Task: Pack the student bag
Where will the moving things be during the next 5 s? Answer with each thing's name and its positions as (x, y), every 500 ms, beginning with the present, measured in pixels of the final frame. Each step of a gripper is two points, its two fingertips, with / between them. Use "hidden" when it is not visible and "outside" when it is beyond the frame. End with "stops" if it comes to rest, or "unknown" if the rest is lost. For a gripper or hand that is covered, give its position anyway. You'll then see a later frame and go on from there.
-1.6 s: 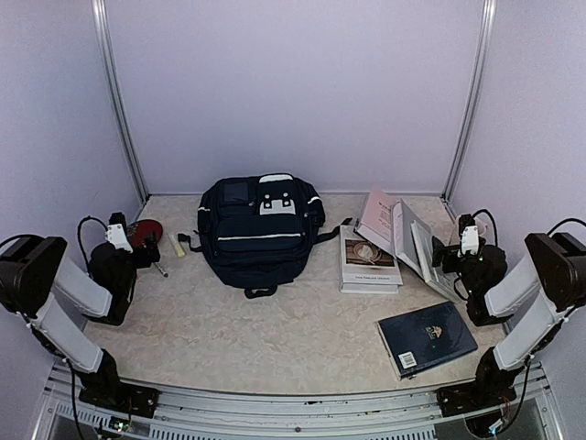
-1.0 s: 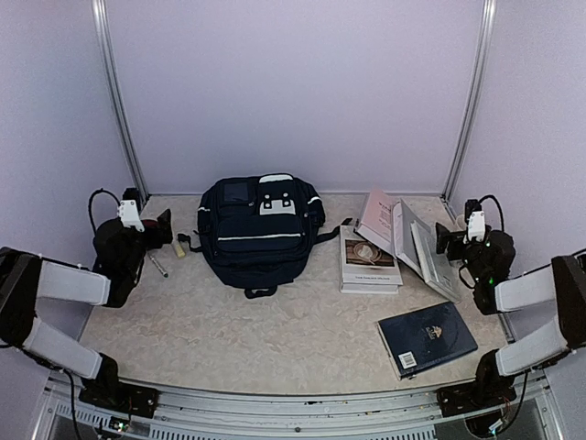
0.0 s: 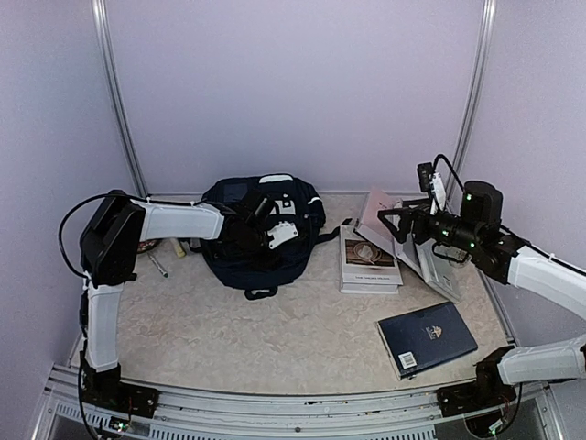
navy backpack: (261, 230) (261, 221) (265, 205) (272, 184) (268, 188) (267, 192) (275, 203) (294, 223) (265, 260) (258, 274) (248, 258)
robot's left gripper: (277, 257)/(279, 263) (275, 228)/(275, 229) (272, 168)/(273, 169) (250, 139)/(251, 139) (243, 140)/(245, 140) (246, 148)/(247, 148) (238, 147)/(257, 162) (164, 111)/(181, 133) (216, 160)/(219, 188) (231, 209)/(217, 255) (243, 252)/(242, 256)
robot's right gripper: (379, 214)/(402, 205) (341, 207)/(365, 200) (299, 202)/(323, 185) (257, 218)/(282, 205) (254, 211)/(272, 190) (255, 191)/(266, 185) (315, 184)/(317, 183) (333, 198)/(332, 196) (305, 256)/(303, 253) (309, 257)/(307, 254) (306, 261)/(305, 258)

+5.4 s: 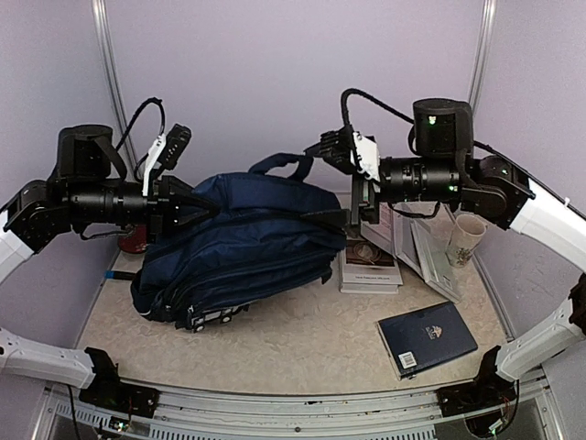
navy backpack: (240, 246) (203, 218) (227, 223) (242, 223) (245, 229) (247, 235) (247, 245) (252, 231) (262, 216) (287, 232) (280, 229)
robot's left gripper: (217, 205)/(217, 206) (181, 160)/(183, 160) (220, 178)/(221, 178) (208, 178)/(209, 179) (177, 176)/(177, 178) (193, 184)/(194, 186) (194, 190)/(194, 191) (188, 151)/(202, 167) (133, 125)/(165, 121) (235, 205)/(260, 235) (268, 256)/(290, 296)
robot's right gripper: (302, 215)/(308, 153) (305, 138)/(341, 106) (253, 212)/(283, 186) (338, 158)/(361, 133) (369, 218)/(365, 168) (360, 257)/(335, 219) (333, 238)/(317, 206) (307, 232)/(306, 231) (320, 179)/(320, 179) (332, 194)/(333, 194) (314, 194)/(315, 195)

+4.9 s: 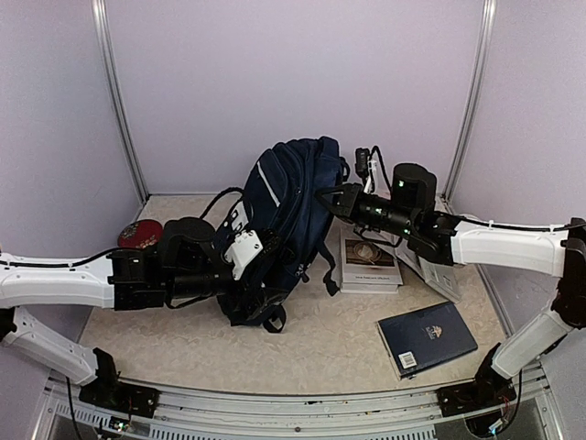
navy backpack: (280, 229) (279, 228) (278, 227) (278, 223) (280, 221) (281, 221) (280, 221) (280, 228) (280, 242) (278, 250) (262, 251)
robot's left gripper: (265, 254)/(286, 294) (261, 246)/(292, 280) (267, 266)/(269, 267) (260, 242)/(263, 245) (263, 245)/(266, 248) (263, 245)/(266, 248) (262, 243)/(265, 245) (260, 246)/(264, 248) (259, 253)/(261, 255) (269, 244)/(290, 275) (281, 233)/(281, 234)
robot's right gripper: (316, 194)/(317, 195) (313, 191)/(314, 191) (315, 190)/(315, 190) (343, 154)/(360, 154) (271, 234)/(277, 229) (268, 241)/(276, 236) (268, 234)/(269, 233) (289, 228)/(290, 227) (331, 222)/(332, 221) (310, 234)/(311, 233) (296, 228)/(297, 227)

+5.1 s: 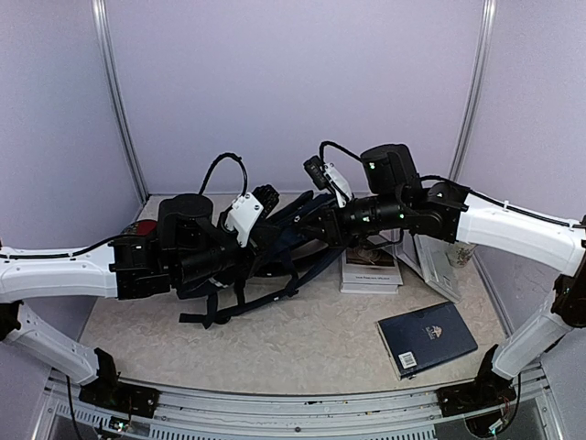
navy backpack: (257, 251) (269, 251) (290, 252) (279, 257) (262, 252) (252, 246) (253, 247) (254, 248) (256, 250) stops
robot's left gripper: (278, 231)/(279, 232) (274, 227)/(274, 227) (248, 233)/(248, 233) (276, 227)/(293, 249) (279, 215)/(293, 230) (274, 209)/(288, 226) (280, 201)/(295, 222) (284, 209)/(294, 222) (281, 211)/(295, 227) (288, 237)/(290, 239) (291, 241)/(293, 243)
robot's right gripper: (297, 227)/(298, 227) (298, 226)/(299, 226) (352, 211)/(353, 211) (328, 226)/(328, 225) (303, 225)/(304, 224) (303, 222)/(304, 222) (303, 225)/(304, 224) (305, 226)/(306, 225) (309, 229)/(310, 228) (312, 246)/(313, 245) (308, 253)/(318, 247)

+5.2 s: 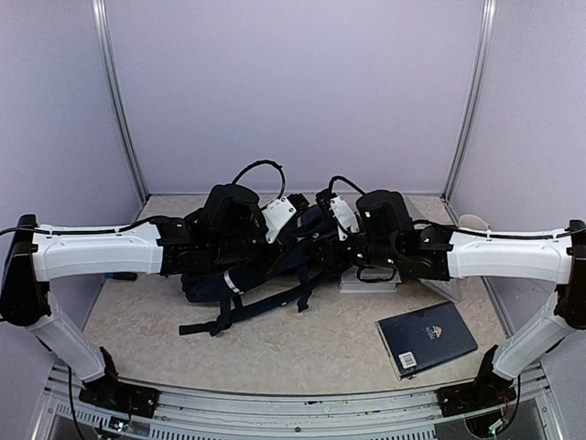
navy backpack: (259, 254) (260, 256) (260, 260) (259, 265) (260, 264) (261, 262) (261, 263) (260, 264) stops
robot's left gripper: (293, 239)/(294, 241) (293, 239)/(294, 241) (281, 239)/(283, 241) (257, 254)/(259, 256) (262, 253)/(263, 254) (269, 252)/(270, 253) (273, 253)/(274, 254) (276, 256)/(276, 257) (276, 256)/(277, 257) (276, 258)/(276, 259) (275, 262)/(276, 263)
robot's right gripper: (307, 249)/(317, 244) (316, 242)/(316, 242) (332, 239)/(333, 239) (368, 222)/(368, 222) (316, 237)/(325, 232) (321, 234)/(334, 233) (323, 245)/(331, 245) (321, 256)/(327, 256) (321, 261)/(325, 261) (322, 270)/(325, 270) (321, 280)/(324, 279)

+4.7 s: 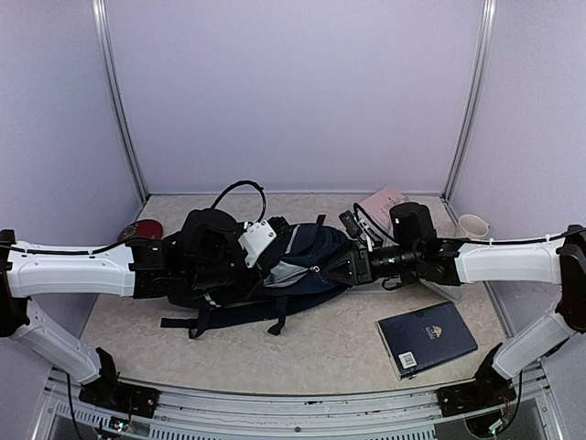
navy backpack: (259, 268) (256, 269) (255, 269) (257, 270) (261, 273) (249, 270) (241, 269) (240, 270) (241, 271) (256, 272) (279, 267)
robot's left gripper: (275, 259)/(276, 260) (275, 264)/(276, 265) (277, 270)/(278, 271) (273, 268)/(273, 269) (255, 264)/(256, 266) (263, 232)/(280, 262) (263, 219)/(276, 233) (272, 223)/(290, 241) (288, 239)/(288, 239) (276, 237)/(277, 238) (240, 226)/(241, 227)
robot's right gripper: (323, 275)/(326, 274) (316, 285)/(319, 284) (310, 288)/(312, 287) (333, 277)/(333, 277) (354, 254)/(355, 254) (309, 221)/(310, 220) (292, 225)/(293, 225) (297, 229)/(297, 229) (300, 231)/(301, 230) (339, 221)/(339, 221) (361, 221)/(361, 221)

